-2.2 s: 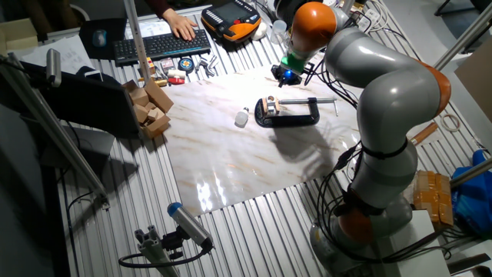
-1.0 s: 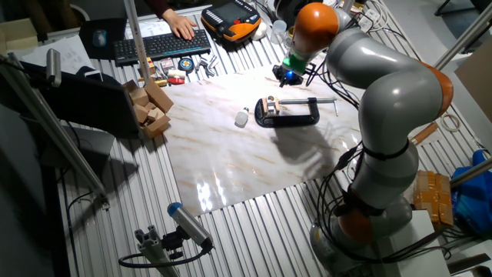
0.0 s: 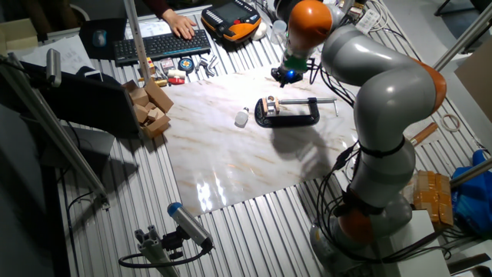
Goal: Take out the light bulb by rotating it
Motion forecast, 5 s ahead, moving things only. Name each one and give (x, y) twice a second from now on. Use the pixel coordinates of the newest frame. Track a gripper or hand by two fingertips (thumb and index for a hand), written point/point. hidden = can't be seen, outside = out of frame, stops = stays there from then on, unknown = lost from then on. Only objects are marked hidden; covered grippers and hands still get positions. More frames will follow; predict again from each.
human hand: (196, 25)/(194, 35) (196, 25)/(194, 35) (196, 25)/(194, 35) (196, 25)/(194, 35) (196, 26)/(194, 36) (196, 27)/(194, 37) (195, 25)/(193, 35) (193, 22)/(191, 33) (125, 26)/(114, 29) (113, 31)/(101, 36) (108, 38)/(101, 42)
gripper: (281, 86)/(281, 86) (283, 86)/(283, 86) (284, 88)/(284, 88) (287, 93)/(287, 93) stops

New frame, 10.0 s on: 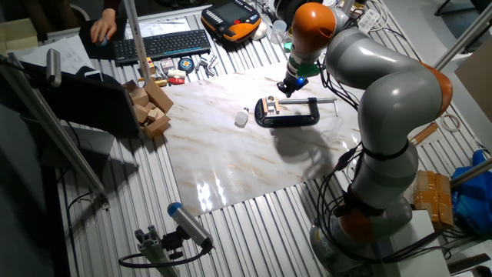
human hand: (108, 38)/(101, 42) (108, 38)/(101, 42) (108, 38)/(101, 42) (108, 38)/(101, 42) (108, 38)/(101, 42) (108, 38)/(101, 42) (108, 38)/(101, 42) (109, 38)/(101, 41) (109, 38)/(101, 41) (129, 35)/(122, 40) (163, 32)/(158, 39)

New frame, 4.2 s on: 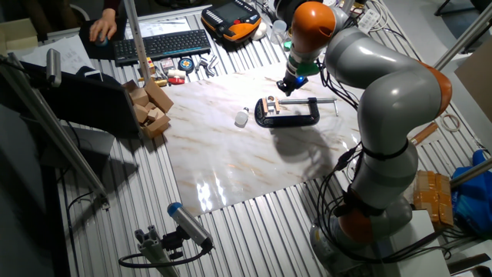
human hand: (109, 38)/(101, 41) (143, 34)/(137, 40) (177, 30)/(173, 38) (197, 28)/(194, 38) stops

